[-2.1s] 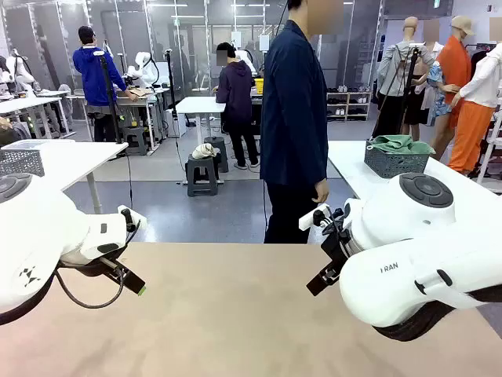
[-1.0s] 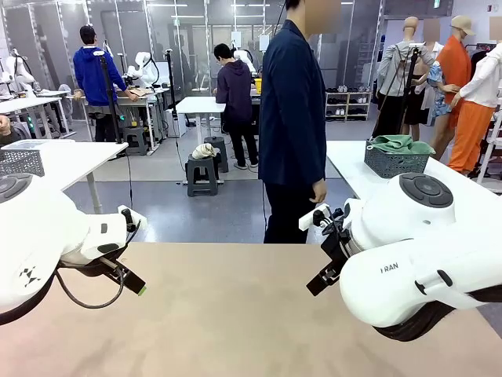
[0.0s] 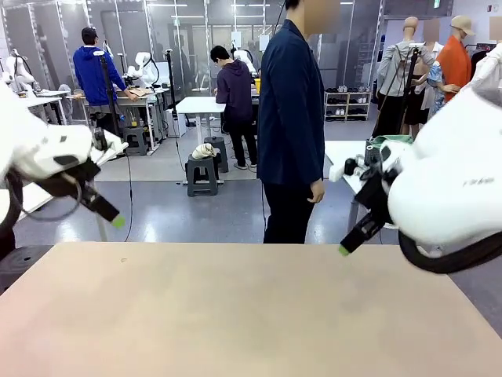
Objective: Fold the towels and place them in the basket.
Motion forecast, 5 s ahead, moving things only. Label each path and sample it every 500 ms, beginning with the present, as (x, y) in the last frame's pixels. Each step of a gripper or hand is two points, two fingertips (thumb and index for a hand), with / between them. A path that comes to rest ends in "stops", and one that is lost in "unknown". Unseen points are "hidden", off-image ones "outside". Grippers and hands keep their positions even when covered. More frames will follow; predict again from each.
dark gray perforated basket: (396, 159) (396, 159) (396, 159) (396, 159) (396, 159) (396, 159) (392, 158) (382, 154) (373, 150) (376, 137) (388, 117)
green towel: (401, 145) (401, 145) (401, 145) (401, 145) (401, 145) (401, 145) (397, 144) (388, 140) (379, 137) (373, 138) (368, 142)
hand on the left: (308, 200)/(315, 203) (308, 200)/(315, 203) (310, 201)/(317, 203) (313, 202)/(319, 204) (316, 204)/(322, 207) (321, 208)/(327, 210) (333, 199)/(339, 202) (351, 174)/(355, 180) (369, 150)/(371, 157) (383, 129)/(385, 137) (394, 111)/(397, 117)
robot's left gripper: (120, 225)/(99, 209) (101, 165)/(82, 150) (52, 117)/(38, 103) (9, 71)/outside (24, 84)/(8, 72) (57, 88)/(39, 75) (47, 85)/(28, 73) (47, 85)/(29, 73) (17, 67)/(1, 56) (20, 74)/(9, 65) (19, 75)/(7, 66)
robot's right gripper: (366, 230)/(342, 251) (396, 173)/(373, 197) (469, 136)/(447, 158) outside/(500, 93) outside stops

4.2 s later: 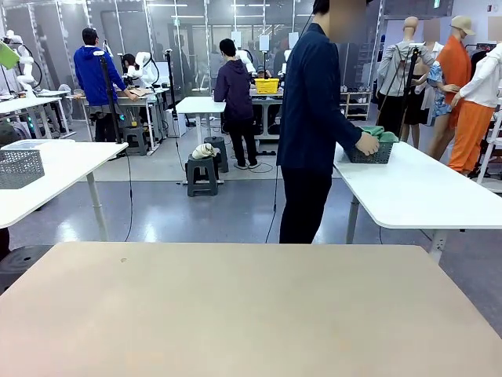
white towel: hidden hidden hidden (392, 100) (382, 119) (361, 143) hidden (363, 142) stops
dark gray perforated basket: (369, 148) (381, 129) (393, 110) (403, 91) (404, 96) (404, 140) (418, 179) (448, 188) (460, 189) stops
green towel: (376, 135) (371, 139) (366, 144) (360, 147) (354, 146) (353, 146) hidden (353, 146) stops
blue-gray towel: hidden hidden hidden (378, 132) (372, 143) (372, 149) hidden (372, 149) stops
blue-gray towel: hidden hidden hidden (386, 134) (386, 148) (385, 148) hidden (385, 148) stops
hand on the left: (376, 140)/(377, 148) (387, 122)/(390, 129) (399, 103)/(402, 109) (408, 85)/(413, 90) (411, 88)/(417, 93) (415, 127)/(421, 134) (422, 167)/(427, 177) (347, 199)/(355, 206) (303, 210)/(311, 213) (317, 206)/(325, 207) (329, 201)/(337, 201)
hand on the right: outside outside outside (381, 85)/(388, 83) (381, 87)/(388, 86) (382, 107)/(388, 108) (411, 162)/(420, 166) (429, 161)/(440, 164) (393, 161)/(404, 162) (358, 150)/(367, 149) (357, 135)/(363, 131)
robot's left gripper: (18, 66)/(4, 56) (19, 74)/(8, 66) (19, 75)/(8, 66) (19, 75)/(8, 66) (19, 75)/(7, 66) (18, 78)/(8, 68) (14, 82)/(7, 73) stops

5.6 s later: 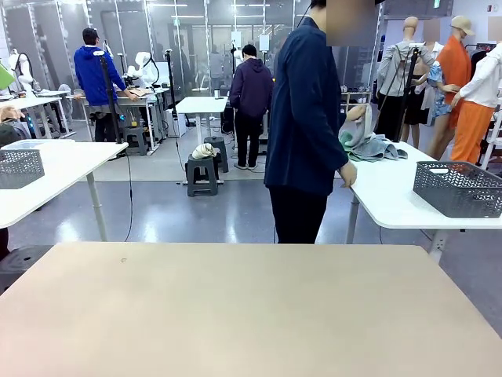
white towel: (357, 128) (345, 153) (320, 174) (285, 191) (251, 209) (232, 227) (226, 291) (225, 321) (224, 314) stops
hand on the left: (343, 187)/(350, 186) (348, 148)/(353, 154) (319, 144)/(322, 152) (267, 162)/(268, 170) (215, 180)/(213, 188) (172, 154)/(169, 165) (171, 222)/(168, 234) (181, 267)/(180, 277) (182, 260)/(181, 270) (199, 240)/(199, 252) (255, 215)/(255, 224)
hand on the right: (362, 112)/(366, 108) (345, 110)/(351, 112) (326, 125)/(331, 130) (307, 152)/(308, 158) (287, 179)/(285, 185) (297, 150)/(300, 158) (293, 219)/(297, 228) (285, 268)/(289, 277) (286, 259)/(290, 268) (319, 229)/(326, 236) (319, 200)/(326, 206)

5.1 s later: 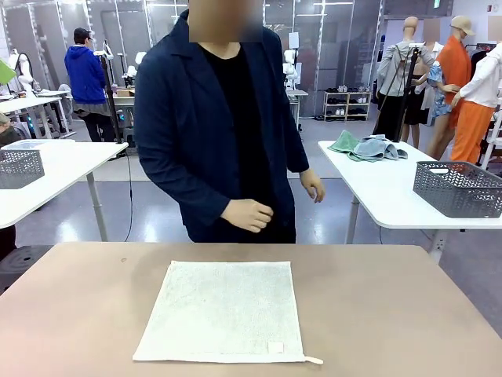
hand on the left: (271, 210)/(270, 218) (317, 188)/(318, 194) (312, 213)/(319, 216) outside outside (318, 201)/(324, 203) outside outside outside outside (385, 142)/(384, 150)
hand on the right: (312, 196)/(318, 202) (304, 178)/(309, 182) (317, 162)/(323, 166) outside outside outside outside outside outside outside (364, 115)/(368, 117)
robot's left gripper: (14, 81)/(7, 71) (40, 102)/(36, 87) (82, 150)/(88, 129) (91, 230)/(109, 201) (76, 264)/(102, 231) (75, 265)/(102, 231) (85, 276)/(111, 242) (100, 314)/(124, 276) (101, 344)/(123, 302) (118, 348)/(135, 308) (130, 360)/(145, 320)
robot's right gripper: outside (500, 54)/(487, 75) (379, 123)/(378, 149) (341, 209)/(348, 244) (333, 244)/(343, 280) (333, 244)/(343, 279) (325, 250)/(334, 287) (316, 283)/(322, 322) (310, 307)/(316, 348) (309, 319)/(315, 361) (305, 337)/outside

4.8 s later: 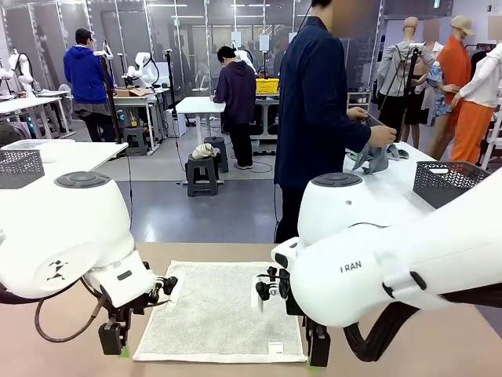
blue-gray towel: (371, 149) (358, 161) (368, 164) (384, 165) (384, 173) (378, 174) (371, 170) (374, 169) stops
hand on the left: (393, 130)/(395, 137) (372, 160)/(369, 169) (376, 162)/(374, 171) (387, 157)/(386, 166) (376, 172)/(373, 182) (363, 173)/(360, 182) (383, 158)/(378, 167) (395, 158)/(394, 167) (408, 159)/(409, 167) (402, 168)/(406, 177) (390, 173)/(396, 182)
robot's left gripper: (125, 357)/(142, 317) (134, 363)/(148, 323) (134, 364)/(149, 325) (134, 370)/(148, 331) outside/(150, 338) outside/(151, 345) (142, 374)/(151, 345) (147, 362)/(151, 352) (150, 355)/(150, 354) (150, 355)/(150, 354) (155, 345)/(156, 344)
robot's right gripper: (308, 332)/(311, 373) (300, 341)/outside (298, 342)/outside (297, 343)/outside (295, 350)/outside (293, 355)/outside (292, 356)/outside (292, 356)/(293, 375) (292, 363)/(292, 365) (292, 361)/(293, 367) (292, 354)/(292, 359)

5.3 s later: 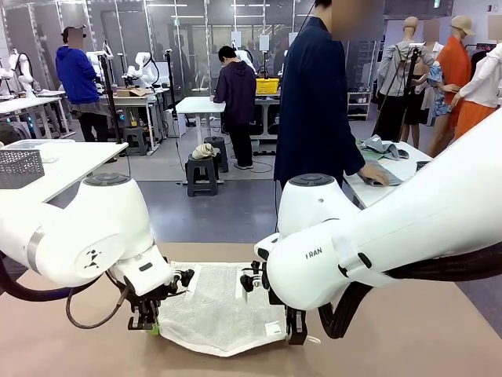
white towel: (225, 307) (224, 306) (225, 307) (226, 310) (226, 311) (226, 311) (226, 311) (226, 309) (224, 302) (224, 289) (221, 278)
blue-gray towel: (376, 173) (369, 159) (369, 161) (370, 168) (370, 172) (370, 172) (370, 172) (370, 172) (370, 172) hidden hidden
hand on the left: (382, 175)/(388, 184) (366, 164)/(370, 170) (353, 169)/(351, 176) outside outside (319, 191)/(323, 197) (358, 176)/(355, 185) (377, 169)/(375, 179) (375, 169)/(375, 178) (363, 162)/(368, 170) outside
hand on the right: outside (354, 141)/(366, 139) (361, 145)/(373, 144) (370, 159)/(379, 161) (370, 170)/(377, 172) (367, 171)/(374, 175) (364, 169)/(371, 174) outside outside outside outside
robot's left gripper: (156, 335)/(156, 334) (153, 331)/(154, 330) (152, 333)/(152, 332) (151, 336)/(151, 334) (150, 339)/(151, 338) (150, 340)/(151, 339) (150, 340)/(151, 339) (151, 340)/(151, 338) (155, 317)/(156, 316) (155, 275)/(155, 274) (158, 256)/(159, 255)
robot's right gripper: (290, 341)/(291, 346) (291, 338)/(291, 343) (292, 340)/(293, 347) (293, 344)/(293, 351) (293, 359)/(294, 367) (293, 361)/(293, 370) (293, 364)/(294, 367) (292, 363)/(292, 364) (291, 326)/(291, 326) (292, 284)/(292, 285) (284, 257)/(284, 257)

